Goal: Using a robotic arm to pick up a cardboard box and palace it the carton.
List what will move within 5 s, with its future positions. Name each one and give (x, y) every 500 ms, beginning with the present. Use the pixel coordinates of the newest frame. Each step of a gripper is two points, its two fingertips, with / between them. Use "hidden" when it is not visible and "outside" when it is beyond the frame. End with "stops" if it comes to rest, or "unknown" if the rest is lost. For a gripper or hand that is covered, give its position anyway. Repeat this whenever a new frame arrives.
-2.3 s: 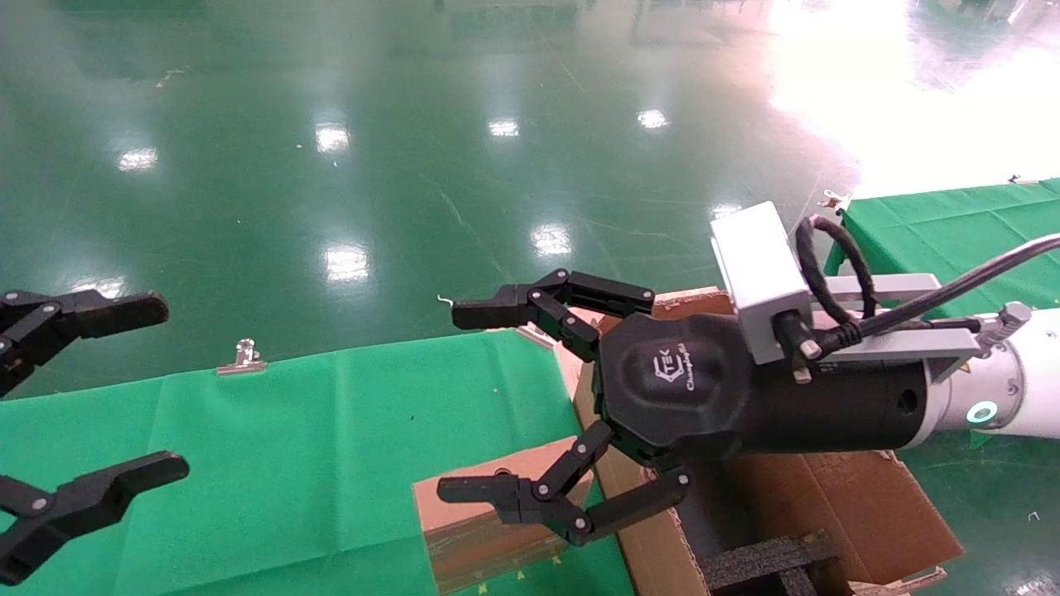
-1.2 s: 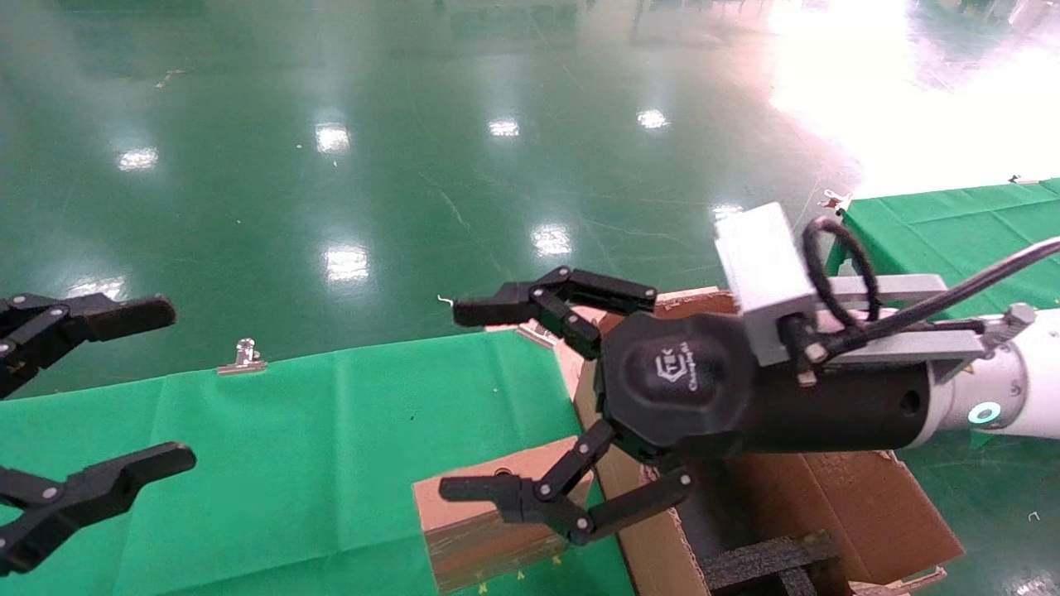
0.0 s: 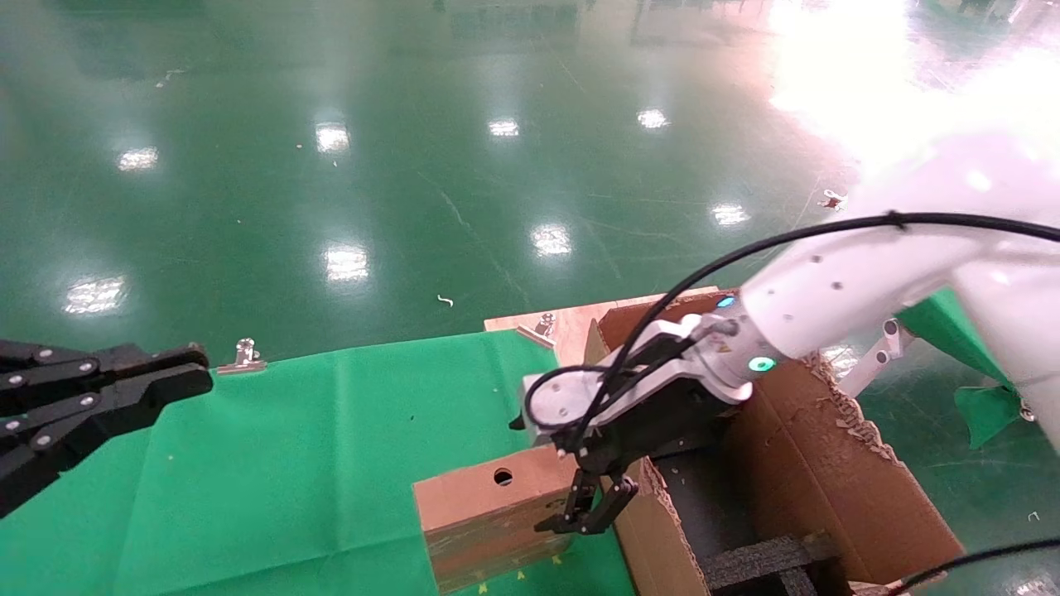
small brown cardboard box: (502, 515) (502, 515) (502, 515) (500, 493) (497, 438) (498, 364) (557, 244) (732, 298) (810, 368) (814, 371) (837, 384)
robot's left gripper: (71, 412)/(68, 387) (71, 404)/(70, 394) (70, 420)/(64, 379) (56, 459)/(43, 354) (35, 488)/(19, 340) stops
robot's right gripper: (542, 520)/(522, 440) (557, 516)/(529, 444) (556, 514)/(528, 445) (551, 510)/(528, 454) (540, 489)/(529, 459) (545, 345)/(539, 321) (615, 241)/(612, 215) (797, 288)/(799, 263) (862, 369)/(864, 345) (862, 370)/(870, 351) (877, 389)/(895, 379)

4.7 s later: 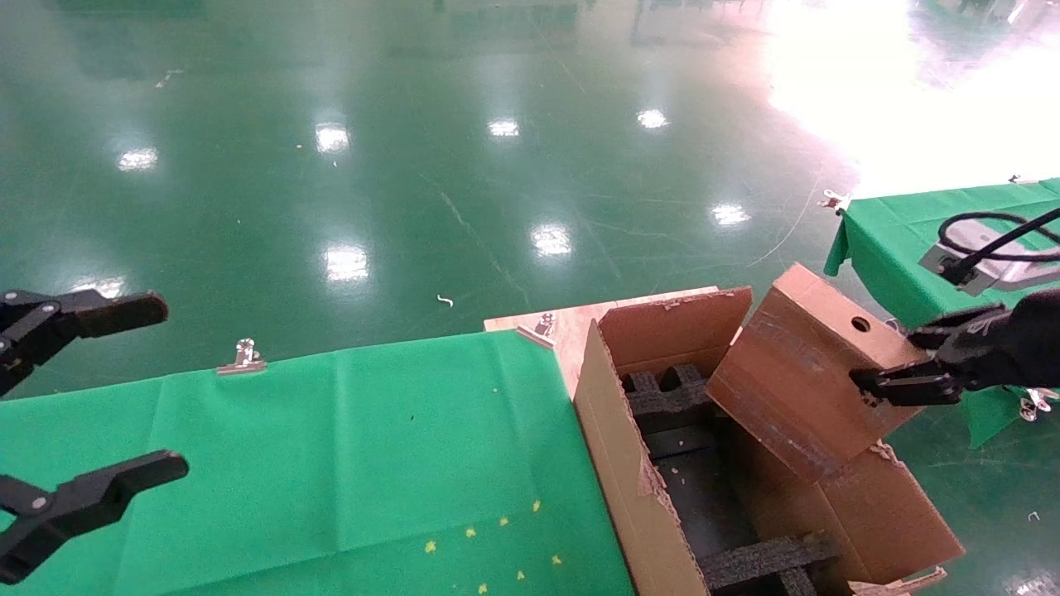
small brown cardboard box: (818, 372) (850, 392) (845, 388) (826, 402) (815, 416) (802, 432) (787, 446) (782, 458) (777, 464) (775, 467) (764, 476)
robot's right gripper: (869, 378)/(882, 363) (877, 392)/(896, 383) (866, 390)/(885, 383) (845, 398)/(865, 393) (834, 412)/(853, 408) (816, 426)/(834, 422) (799, 444)/(815, 440) (786, 459)/(802, 455) (779, 467)/(794, 463) (777, 465)/(798, 460) (760, 420)/(798, 410)

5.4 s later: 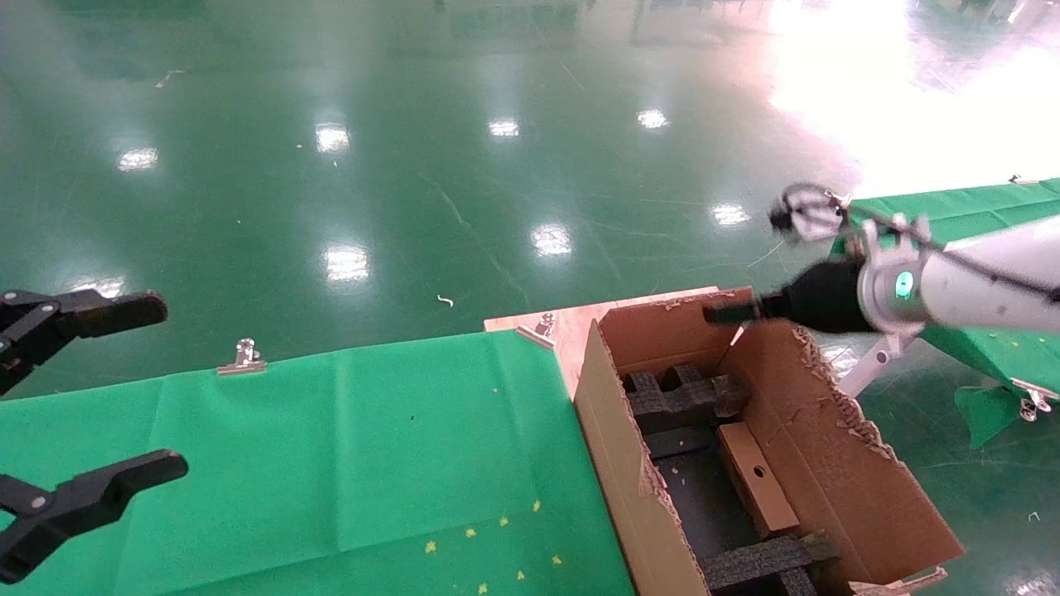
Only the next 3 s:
robot's right gripper: (708, 322)/(758, 311) (655, 253)/(710, 243) (622, 284)/(674, 268) (547, 340)/(591, 306) (481, 392)/(515, 333) (446, 441)/(465, 338) (460, 474)/(466, 327)

